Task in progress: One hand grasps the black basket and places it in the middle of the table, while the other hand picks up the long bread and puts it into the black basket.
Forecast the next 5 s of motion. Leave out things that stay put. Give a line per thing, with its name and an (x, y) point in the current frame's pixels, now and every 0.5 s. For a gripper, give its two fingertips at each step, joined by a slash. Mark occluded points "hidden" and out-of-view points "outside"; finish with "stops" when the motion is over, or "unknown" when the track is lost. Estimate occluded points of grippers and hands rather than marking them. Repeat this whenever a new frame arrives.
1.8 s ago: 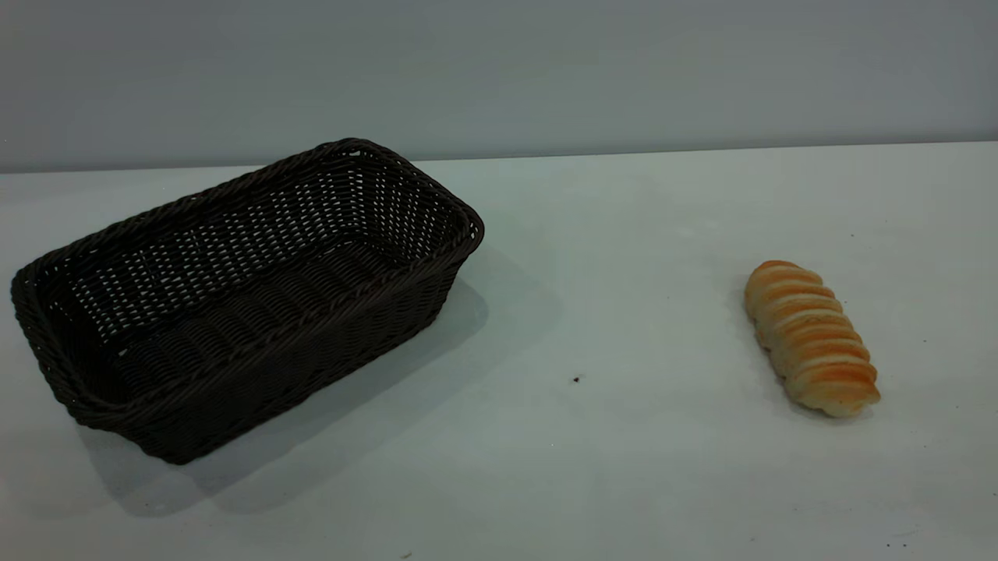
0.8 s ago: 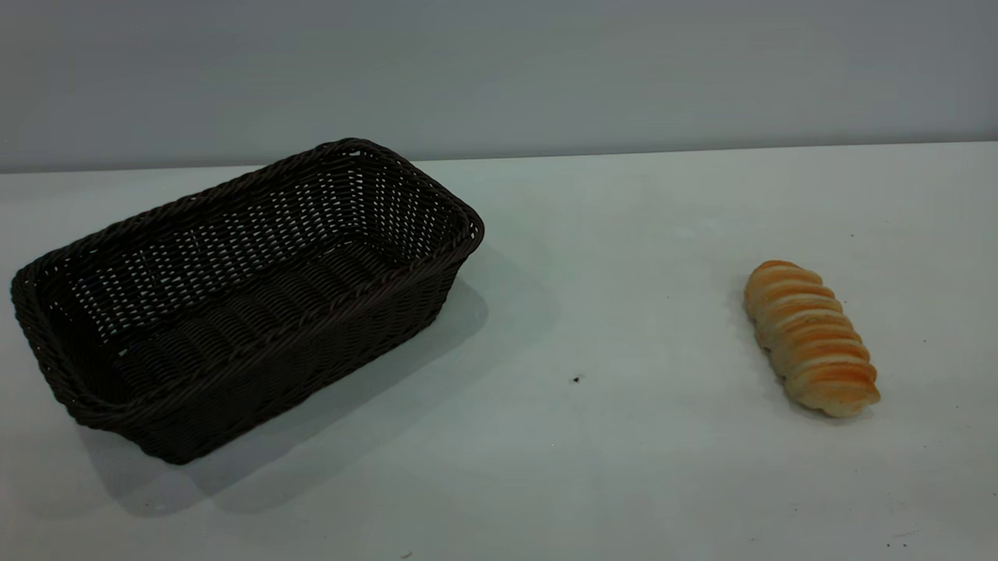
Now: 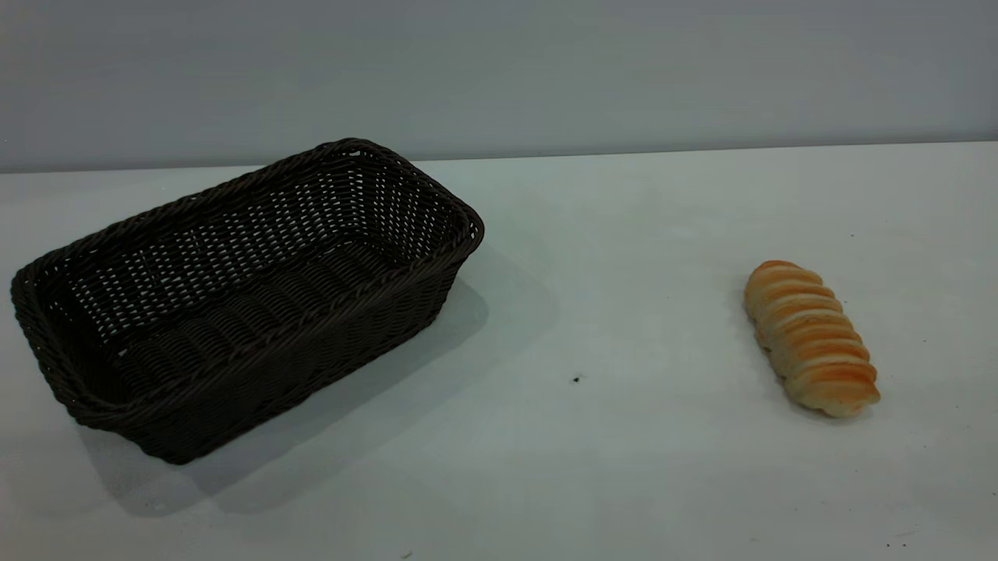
black wicker basket: (249, 302) (249, 302) (249, 302) (249, 302) (249, 302) (253, 299) (273, 283) (307, 279) (359, 290) (412, 300) (430, 304)
robot's left gripper: outside outside outside outside outside/(58, 293) (43, 390)/(108, 359) (113, 413)/(133, 402) (136, 285)/(156, 278) (266, 292)/(281, 287) (269, 318)/(291, 311) (209, 269)/(269, 255)

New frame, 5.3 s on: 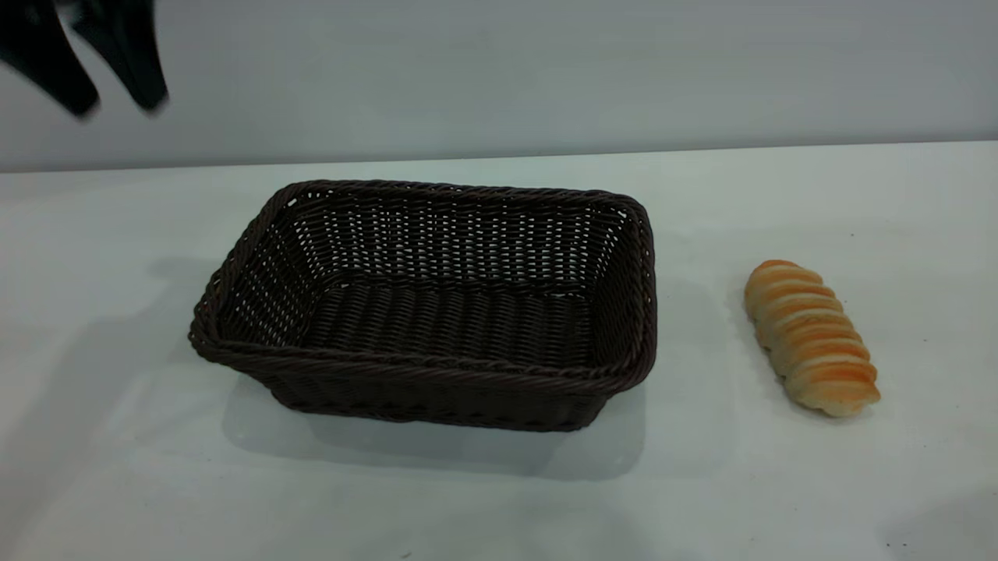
long ridged bread: (811, 338) (810, 335) (784, 259) (758, 182) (526, 238) (549, 327) stops
robot's left gripper: (90, 97)/(163, 92) outside outside outside outside outside outside outside outside outside outside
robot's right gripper: outside (862, 192)/(915, 191) (807, 346)/(848, 342) (792, 207)/(796, 207) (530, 220)/(544, 217) (629, 152)/(671, 147) outside outside outside outside outside

